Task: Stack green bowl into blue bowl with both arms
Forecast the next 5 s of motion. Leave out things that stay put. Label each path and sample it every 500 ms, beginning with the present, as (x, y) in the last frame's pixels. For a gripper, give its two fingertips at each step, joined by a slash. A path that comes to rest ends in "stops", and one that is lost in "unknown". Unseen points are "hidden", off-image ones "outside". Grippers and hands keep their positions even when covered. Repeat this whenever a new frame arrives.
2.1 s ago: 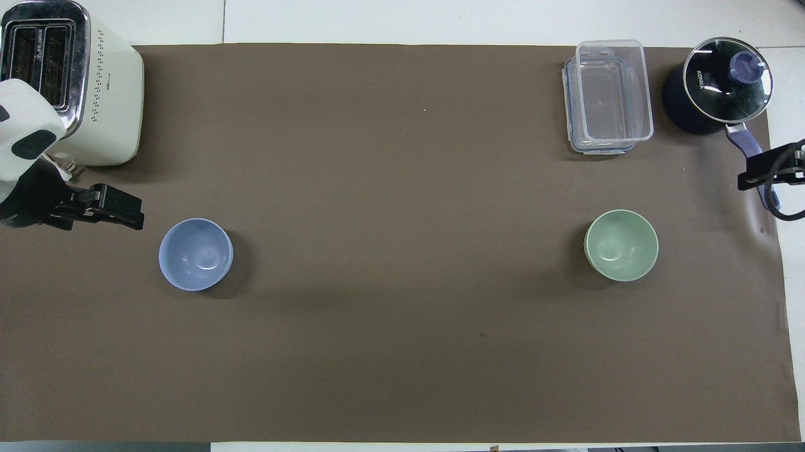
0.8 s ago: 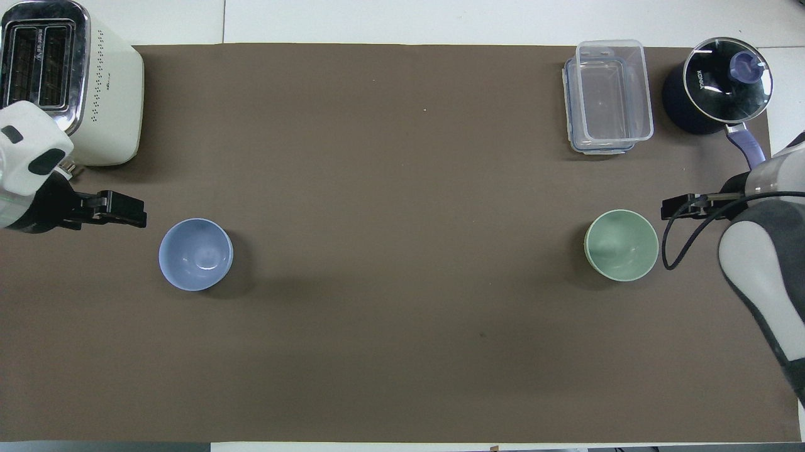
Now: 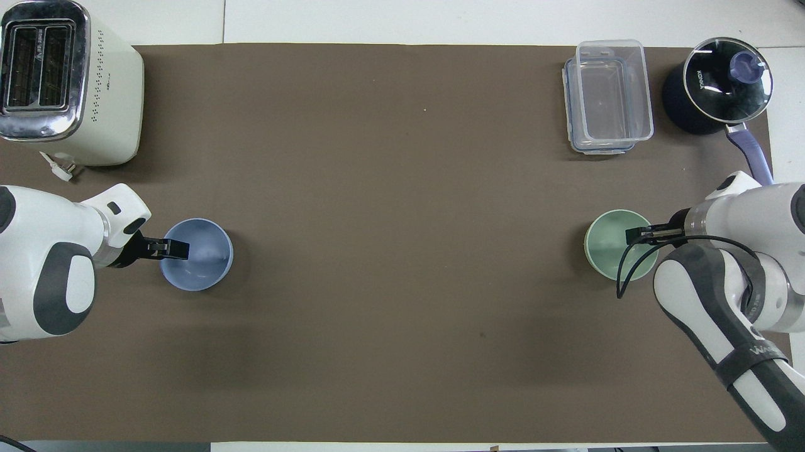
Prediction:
blue bowl: (196, 255) (196, 255) (199, 255) (236, 251) (352, 244) (380, 266) stops
green bowl: (621, 245) (621, 245) (621, 245) (617, 246) (618, 246) (640, 222) (623, 217) (544, 216) (442, 223) (400, 241) (384, 250)
robot's left gripper: (182, 251)/(137, 250) (181, 254)/(148, 253) (172, 256)/(164, 256) (178, 231)/(175, 231) (339, 248)/(337, 248) (348, 259)/(345, 259) (356, 260)/(340, 257) (343, 240)/(293, 234) (157, 197)/(99, 193) (109, 211)/(40, 205) (127, 192)/(61, 193)
robot's right gripper: (665, 236)/(629, 238) (663, 240)/(630, 243) (657, 246)/(629, 248) (643, 245)/(641, 245) (654, 239)/(651, 239) (674, 217)/(671, 217) (653, 208)/(650, 208) (593, 214)/(589, 214) (472, 230)/(468, 229) (436, 248)/(434, 247) (418, 258)/(416, 257)

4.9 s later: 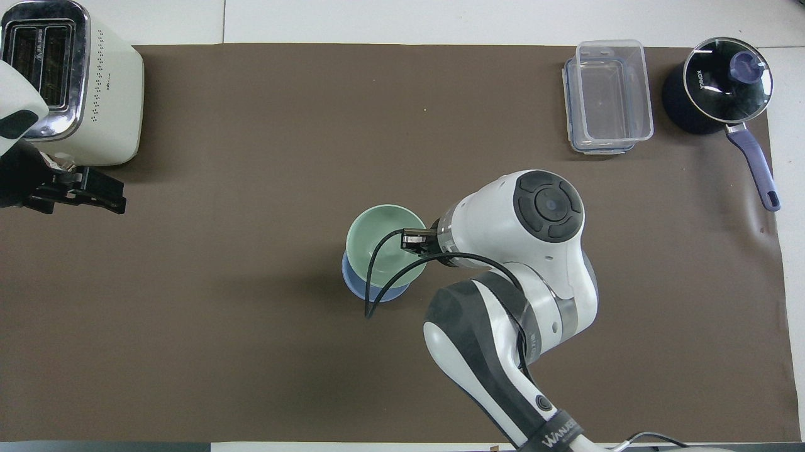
green bowl: (387, 246) (376, 260) stops
robot's left gripper: (119, 201)/(51, 202) (135, 195)/(69, 196) (130, 209)/(62, 209) (130, 215)/(61, 214) stops
robot's right gripper: (424, 253)/(421, 252) (412, 264)/(409, 264) (408, 266)/(405, 266) (411, 265)/(408, 265) (411, 265)/(409, 264) (420, 264)/(402, 263) (428, 248)/(398, 246) (546, 201)/(494, 198) (722, 187)/(656, 182) (780, 208)/(709, 205) (790, 213)/(719, 209)

